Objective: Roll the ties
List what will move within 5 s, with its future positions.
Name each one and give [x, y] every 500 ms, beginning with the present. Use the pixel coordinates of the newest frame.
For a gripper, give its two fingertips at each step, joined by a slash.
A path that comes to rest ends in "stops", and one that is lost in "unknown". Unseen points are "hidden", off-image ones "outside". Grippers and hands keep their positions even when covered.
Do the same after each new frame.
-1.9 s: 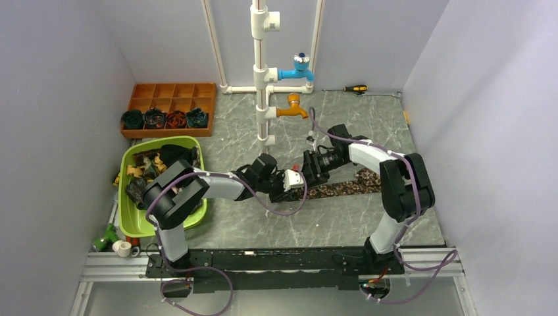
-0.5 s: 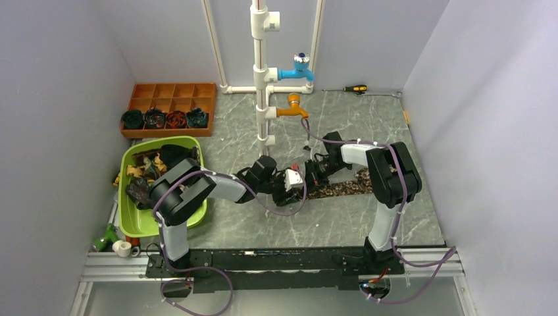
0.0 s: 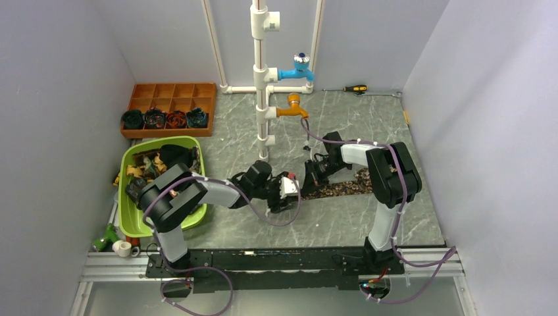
robot's left gripper: [291, 191]/[292, 208] [290, 189]/[292, 200] [297, 184]/[300, 199] [289, 192]/[291, 202] [303, 188]/[304, 196] [301, 192]/[302, 198] [300, 192]/[301, 198] [300, 192]/[302, 198] [301, 192]/[302, 198] [299, 189]/[301, 203] [297, 189]/[301, 204]

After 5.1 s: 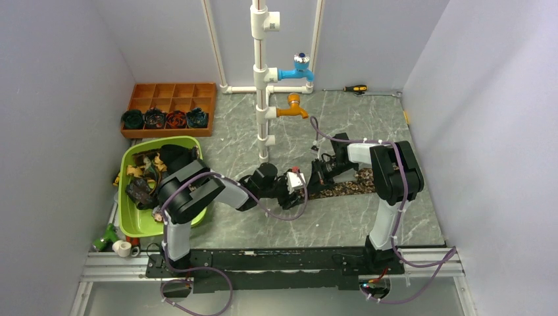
robot's right gripper: [306, 193]/[306, 194] [307, 193]/[308, 194] [308, 194]/[308, 194] [308, 195]/[308, 195] [308, 195]/[308, 195] [308, 195]/[308, 195] [313, 185]/[317, 187] [304, 189]/[309, 190] [310, 192]/[310, 192] [312, 193]/[313, 193] [303, 194]/[304, 194]

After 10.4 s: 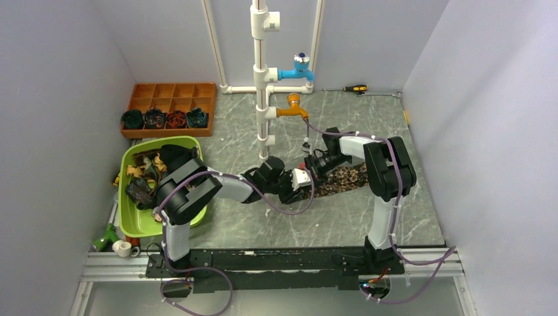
robot's left gripper: [301, 192]/[302, 199] [298, 186]/[302, 203] [308, 189]/[309, 196] [304, 189]/[305, 196] [301, 184]/[304, 198] [303, 183]/[307, 199] [311, 186]/[312, 194] [303, 189]/[304, 197] [302, 186]/[305, 199] [309, 181]/[312, 197] [309, 187]/[311, 194]
robot's right gripper: [300, 191]/[300, 191] [310, 192]/[310, 192] [310, 192]/[310, 192] [306, 185]/[311, 187] [306, 189]/[306, 189] [313, 189]/[313, 189] [312, 189]/[312, 189] [302, 185]/[308, 187] [307, 189]/[308, 189] [314, 188]/[314, 188] [316, 186]/[319, 186]

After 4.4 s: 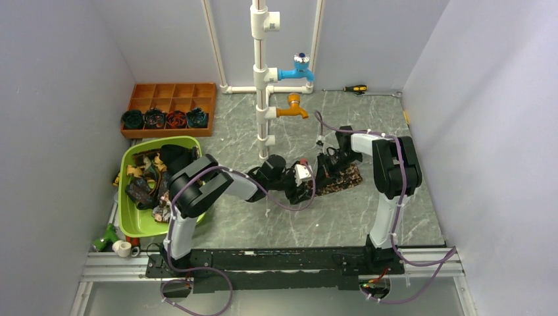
brown floral patterned tie: [331, 181] [332, 181] [338, 180] [345, 179] [347, 179] stops
robot's right gripper: [314, 188]/[314, 188] [315, 187]/[317, 187] [343, 176]/[346, 176] [370, 159]/[381, 158] [367, 152]/[374, 152] [374, 168]/[382, 168] [358, 170]/[364, 170] [318, 183]/[323, 184] [305, 187]/[311, 188] [305, 186]/[306, 186] [306, 187]/[310, 188]

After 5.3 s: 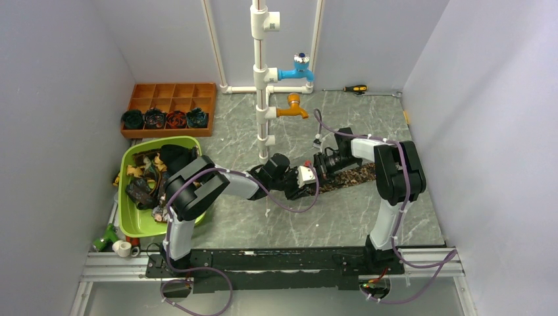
robot's left gripper: [306, 188]/[307, 195] [305, 185]/[308, 198] [308, 183]/[313, 198] [311, 184]/[313, 191] [304, 185]/[306, 193] [301, 181]/[305, 194] [305, 180]/[309, 196] [312, 183]/[313, 191] [309, 184]/[311, 191] [308, 181]/[312, 194] [313, 177]/[316, 192]
robot's right gripper: [306, 187]/[307, 187] [311, 187]/[311, 187] [315, 188]/[315, 188] [312, 186]/[316, 187] [304, 184]/[310, 186] [307, 186]/[308, 186] [312, 187]/[312, 187] [311, 186]/[313, 187] [306, 182]/[313, 183] [312, 183]/[312, 183] [317, 183]/[317, 183]

